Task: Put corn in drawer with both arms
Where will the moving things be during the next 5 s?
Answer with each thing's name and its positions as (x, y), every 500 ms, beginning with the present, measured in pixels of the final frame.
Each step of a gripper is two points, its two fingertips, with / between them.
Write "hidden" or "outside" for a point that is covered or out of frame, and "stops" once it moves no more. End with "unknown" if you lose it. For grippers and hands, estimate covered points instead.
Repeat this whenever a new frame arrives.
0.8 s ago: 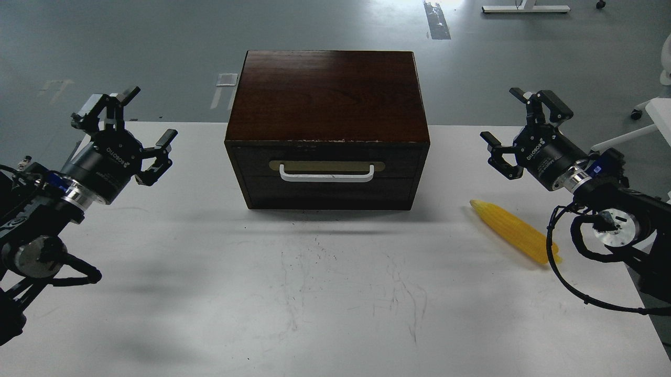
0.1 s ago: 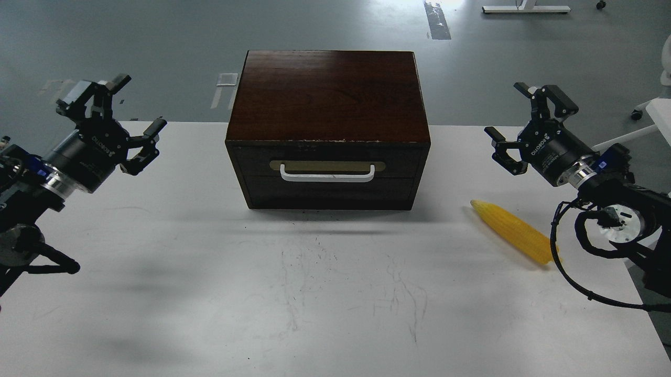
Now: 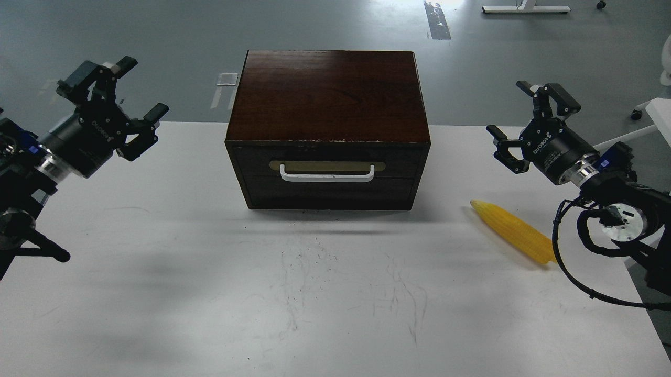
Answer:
wooden drawer with white handle: (327, 156) (327, 156) (327, 156) (327, 156) (327, 156) (327, 159) (329, 172) (327, 186) stops
robot's left gripper: (133, 48)/(163, 93) (344, 122)/(320, 106) (370, 199)/(354, 156) (351, 206)/(337, 164) (342, 211)/(328, 170) (340, 219)/(326, 179) (350, 257)/(343, 212) (356, 280)/(353, 230) (369, 245)/(362, 192) (333, 80)/(326, 114) (188, 26)/(222, 78)
robot's right gripper: (525, 84)/(495, 124) (546, 76)/(515, 117) (553, 75)/(521, 116) (555, 75)/(523, 116) (555, 75)/(523, 117) (554, 77)/(523, 118) (555, 77)/(523, 118) (560, 76)/(528, 117) (575, 71)/(542, 113) (540, 112)/(545, 145) (520, 195)/(553, 186)

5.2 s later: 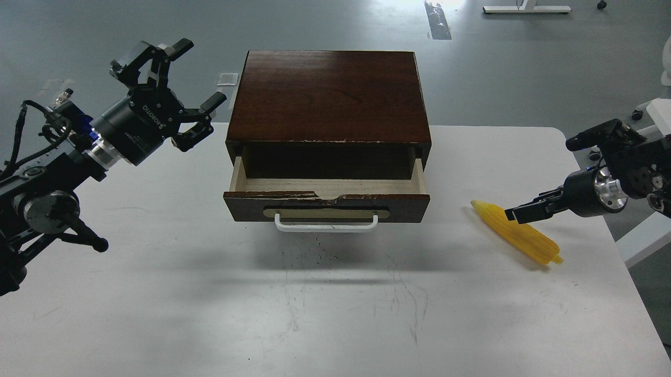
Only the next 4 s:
yellow corn cob: (516, 231) (516, 231) (514, 215) (425, 144) (345, 138) (321, 171) (331, 182) hidden hidden
robot's left gripper: (186, 37)/(219, 87) (180, 37)/(215, 86) (178, 32)/(214, 81) (173, 27)/(210, 76) (169, 23)/(207, 73) (166, 19)/(204, 70) (165, 18)/(203, 69) (167, 16)/(206, 67) (173, 21)/(211, 71)
robot's right gripper: (508, 211)/(540, 198) (506, 231)/(530, 218) (517, 220)/(519, 219) (456, 87)/(457, 85) (355, 148)/(356, 145) (332, 184)/(337, 166) (331, 190)/(341, 155) (320, 96)/(351, 66) (452, 6)/(452, 51)

